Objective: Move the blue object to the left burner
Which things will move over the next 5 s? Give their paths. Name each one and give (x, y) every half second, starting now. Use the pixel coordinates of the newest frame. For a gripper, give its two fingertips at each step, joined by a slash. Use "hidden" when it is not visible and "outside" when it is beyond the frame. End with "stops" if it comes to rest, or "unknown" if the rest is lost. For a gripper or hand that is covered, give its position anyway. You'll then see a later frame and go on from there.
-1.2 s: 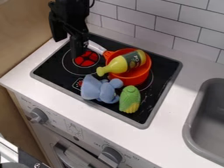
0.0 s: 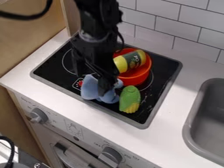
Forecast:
blue plush toy: (100, 90) (101, 90) (101, 90) (94, 78) (83, 59) (73, 44) (72, 43) (72, 43) (73, 44) (77, 48) (78, 49)
black robot gripper: (80, 76)/(103, 95) (87, 82)/(102, 96) (94, 87)/(100, 98) (90, 76)/(92, 84) (78, 54)/(80, 59) (68, 36)/(69, 40) (67, 36)/(67, 39) (65, 36)/(64, 39) (66, 38)/(66, 43) (69, 43)/(74, 52) (68, 39)/(81, 55)

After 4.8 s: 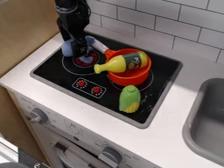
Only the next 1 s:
black robot gripper: (68, 42)/(80, 57) (68, 35)/(82, 52) (68, 29)/(83, 46)

